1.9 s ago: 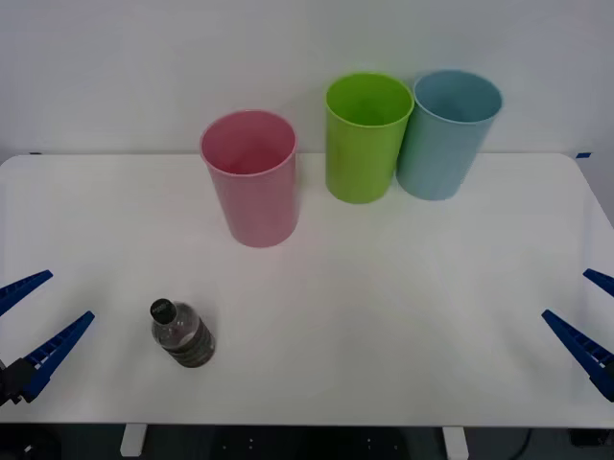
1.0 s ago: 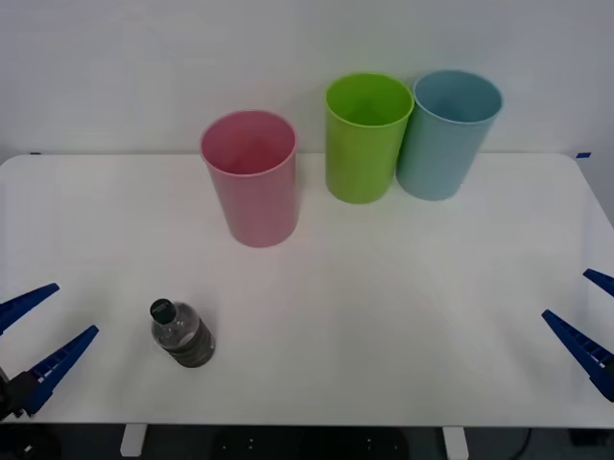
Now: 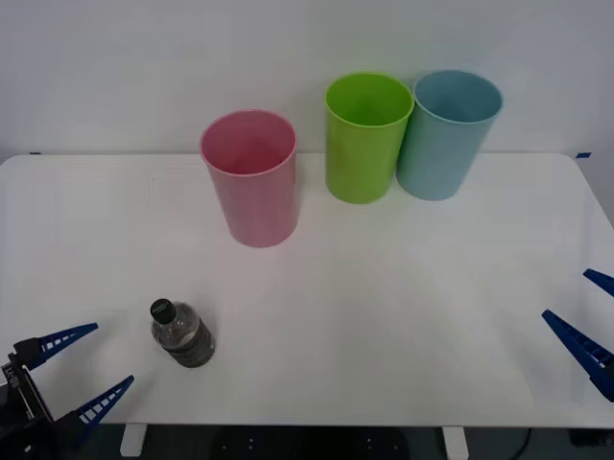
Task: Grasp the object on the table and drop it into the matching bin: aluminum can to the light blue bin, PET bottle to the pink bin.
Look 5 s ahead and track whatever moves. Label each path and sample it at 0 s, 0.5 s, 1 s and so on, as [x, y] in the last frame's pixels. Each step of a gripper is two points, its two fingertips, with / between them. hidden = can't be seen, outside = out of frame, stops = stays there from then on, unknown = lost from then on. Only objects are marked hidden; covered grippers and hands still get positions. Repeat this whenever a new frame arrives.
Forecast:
PET bottle with black cap: [183, 334] [183, 334] [183, 334] [183, 334] [182, 335] [180, 337] [172, 335] [147, 317] [111, 272] [90, 212] [93, 143]
robot's left gripper: [130, 374]/[97, 327] [159, 370]/[125, 325] [181, 363]/[146, 319] [200, 354]/[164, 312] [211, 350]/[175, 309] [205, 342]/[182, 316] [190, 331]/[183, 324] [164, 316]/[157, 309] [125, 266]/[118, 262] [101, 210]/[94, 208] [111, 138]/[103, 135]

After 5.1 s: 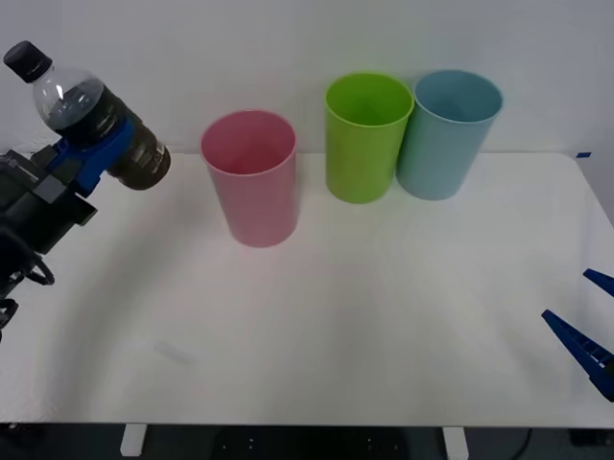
PET bottle with black cap: [97, 124] [159, 83] [212, 66] [226, 66] [243, 99] [263, 182] [263, 189] stops
robot's left gripper: [118, 120]/[110, 117] [173, 80]/[165, 77] [225, 64]/[217, 61] [246, 63]/[238, 60] [258, 67]/[227, 55] [263, 67]/[217, 53] [223, 80]/[179, 67] [153, 118]/[111, 103] [90, 177]/[42, 152] [45, 241]/outside [26, 295]/outside

